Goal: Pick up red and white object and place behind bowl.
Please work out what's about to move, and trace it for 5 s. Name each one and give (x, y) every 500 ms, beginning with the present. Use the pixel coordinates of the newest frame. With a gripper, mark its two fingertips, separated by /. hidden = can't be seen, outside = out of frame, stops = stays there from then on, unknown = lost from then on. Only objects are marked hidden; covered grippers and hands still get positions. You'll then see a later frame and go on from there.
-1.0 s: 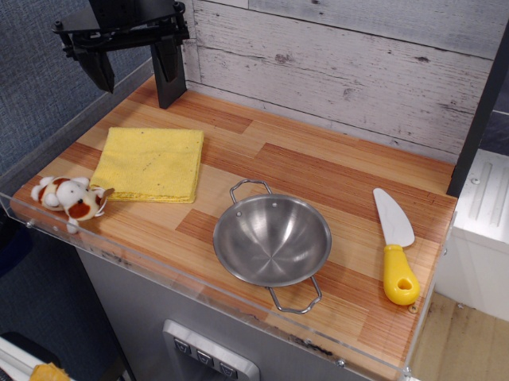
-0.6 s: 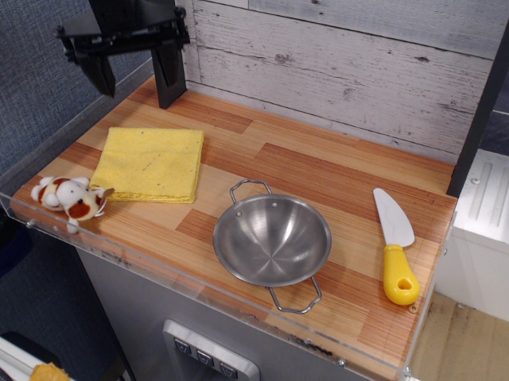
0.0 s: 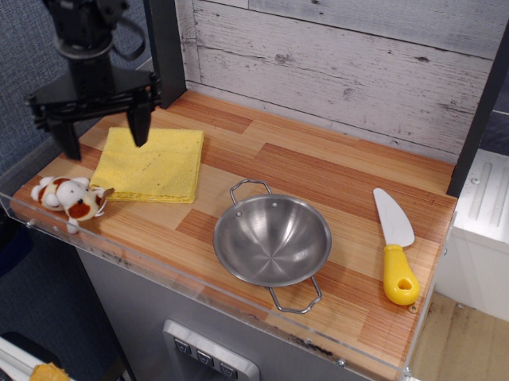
red and white plush dog: (71, 198) (71, 198) (71, 198) (68, 200) (64, 202) (54, 200) (52, 200) (58, 141) (76, 102) (141, 39) (260, 55)
black robot gripper: (77, 160)/(141, 146) (42, 185)/(106, 168) (23, 211)/(87, 193) (26, 221)/(89, 202) (29, 225)/(92, 207) (31, 223)/(77, 210) (33, 224)/(74, 211) (40, 158)/(75, 149) (58, 115)/(92, 107) (123, 51)/(156, 45) (246, 66)/(277, 65)

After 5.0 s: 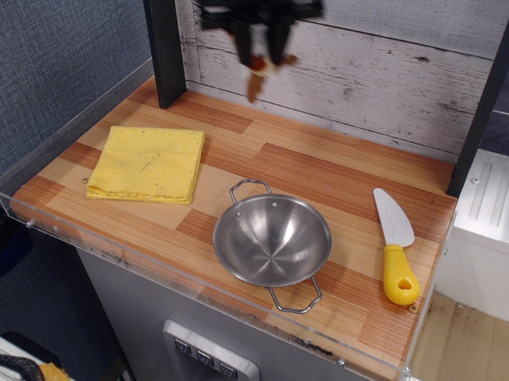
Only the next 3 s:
red and white plush dog: (260, 55) (323, 112) (340, 157) (328, 168) stops
black robot gripper: (246, 66)/(277, 65) (309, 122)/(338, 123) (327, 166)/(356, 167) (305, 176)/(354, 175) (290, 179)/(350, 175) (290, 143)/(354, 139) (274, 89)/(341, 79)

